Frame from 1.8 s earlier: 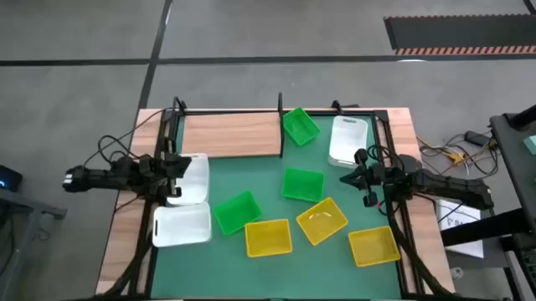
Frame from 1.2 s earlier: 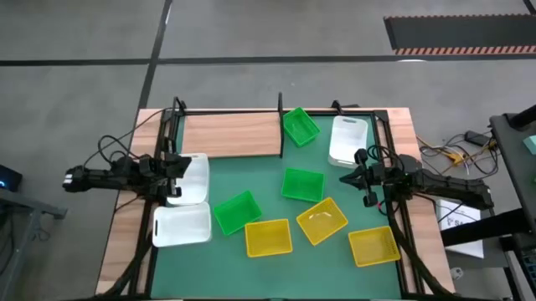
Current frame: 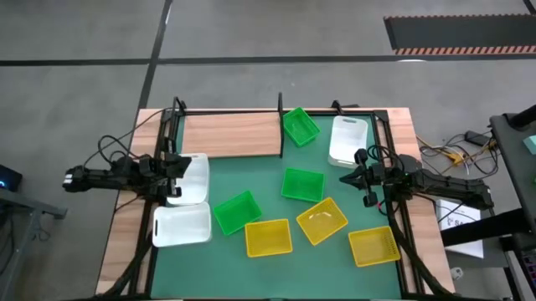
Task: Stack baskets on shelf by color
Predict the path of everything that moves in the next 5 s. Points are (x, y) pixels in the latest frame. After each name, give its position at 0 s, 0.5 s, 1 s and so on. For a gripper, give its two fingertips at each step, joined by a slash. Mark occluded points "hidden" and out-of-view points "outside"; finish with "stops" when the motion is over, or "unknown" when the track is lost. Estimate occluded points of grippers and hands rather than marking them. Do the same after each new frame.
robot's left gripper: (193, 160)/(193, 160) (193, 160)/(193, 160) (193, 160)/(193, 160) (193, 160)/(193, 160) (193, 160)/(193, 161) (189, 159)/(189, 159) (208, 157)/(208, 157) (254, 187)/(254, 187) (263, 209)/(263, 209) (267, 206)/(266, 206) (244, 222)/(244, 223)
robot's right gripper: (337, 182)/(337, 182) (337, 182)/(337, 182) (337, 182)/(337, 182) (337, 182)/(337, 182) (337, 182)/(337, 182) (338, 181)/(338, 181) (341, 172)/(341, 172) (348, 166)/(348, 166) (350, 164)/(350, 164) (342, 164)/(342, 164) (337, 165)/(337, 165)

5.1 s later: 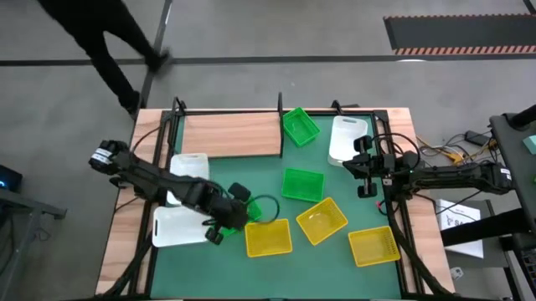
green plastic basket: (237, 212) (237, 212) (237, 212) (240, 210) (244, 194) (235, 147) (203, 132) (195, 130) stops
robot's left gripper: (242, 221)/(242, 221) (230, 227)/(223, 234) (235, 231)/(226, 239) (235, 233)/(230, 237) (239, 217)/(239, 217) (241, 165)/(241, 165) (213, 139)/(213, 139) (209, 139)/(210, 140) (205, 137)/(205, 142) (222, 117)/(222, 119) (209, 126)/(209, 126)

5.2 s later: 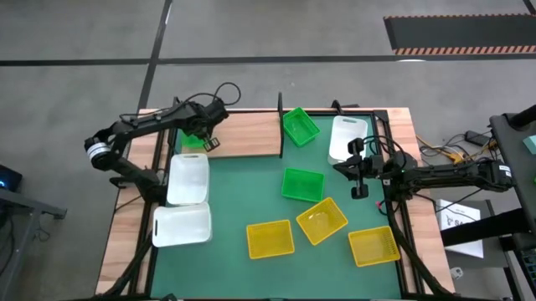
white plastic basket: (188, 179) (188, 179) (188, 179) (188, 179) (188, 179) (188, 179) (188, 179) (188, 179) (188, 179) (196, 178) (208, 177)
robot's left gripper: (205, 128)/(205, 128) (206, 139)/(206, 139) (203, 140)/(203, 141) (201, 139)/(202, 140) (235, 160)/(235, 160) (231, 179)/(231, 180) (196, 199)/(196, 199) (192, 200)/(192, 206) (193, 200)/(193, 207) (194, 202)/(194, 207) (196, 204)/(196, 204)
robot's right gripper: (334, 166)/(334, 166) (334, 166)/(334, 166) (334, 166)/(334, 166) (334, 166)/(334, 166) (333, 166)/(333, 166) (319, 160)/(319, 160) (308, 162)/(308, 162) stops

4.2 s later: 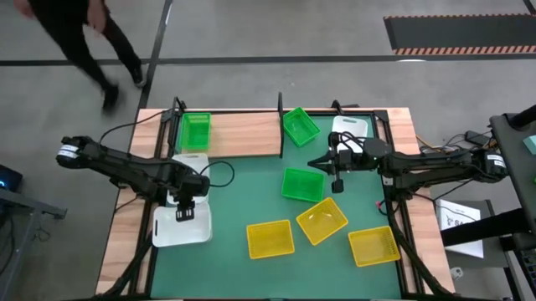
white plastic basket: (188, 179) (200, 178) (212, 176) (224, 175) (229, 150) (233, 126) (229, 131) stops
robot's left gripper: (194, 201)/(194, 208) (194, 205)/(194, 205) (200, 202)/(200, 202) (219, 189)/(219, 189) (233, 162)/(233, 162) (237, 147)/(237, 147) (236, 150)/(236, 150) (233, 151)/(233, 151) (234, 146)/(233, 151) (235, 159)/(235, 162) (232, 151)/(232, 151)

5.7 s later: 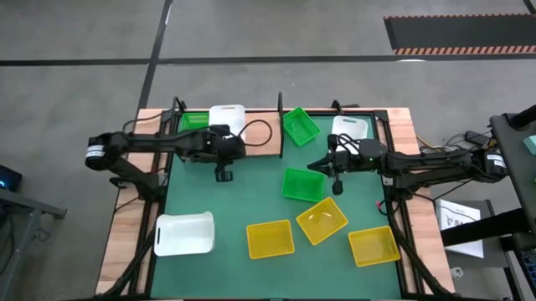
robot's left gripper: (233, 154)/(233, 154) (260, 188)/(260, 189) (258, 195)/(258, 195) (255, 193)/(255, 193) (255, 190)/(255, 191) (245, 168)/(245, 168) (229, 156)/(229, 156) stops
robot's right gripper: (308, 167)/(308, 167) (307, 167)/(307, 167) (300, 183)/(300, 183) (289, 184)/(289, 184) (284, 186)/(284, 185) (283, 200)/(280, 191) (306, 196)/(304, 188) (305, 197)/(302, 190) (288, 205)/(283, 198) (290, 234)/(283, 229) (292, 234)/(287, 231)

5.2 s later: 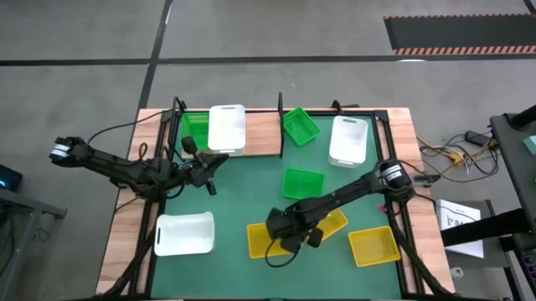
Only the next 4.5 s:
yellow plastic basket: (270, 239) (257, 198) (253, 152) (261, 122) (263, 127) stops
robot's left gripper: (226, 154)/(226, 154) (219, 145)/(220, 145) (206, 139)/(207, 139) (207, 139)/(207, 139) (206, 139)/(207, 139) (207, 139)/(207, 140) (208, 140)/(208, 141) (228, 152)/(228, 153) (256, 153)/(256, 153) (260, 143)/(260, 143)
robot's right gripper: (291, 236)/(287, 234) (274, 217)/(274, 217) (257, 159)/(257, 159) (264, 135)/(264, 135) (266, 144)/(266, 144) (265, 145)/(266, 142) (266, 142)/(266, 135) (276, 146)/(275, 145) (288, 166)/(288, 166) (301, 169)/(301, 169)

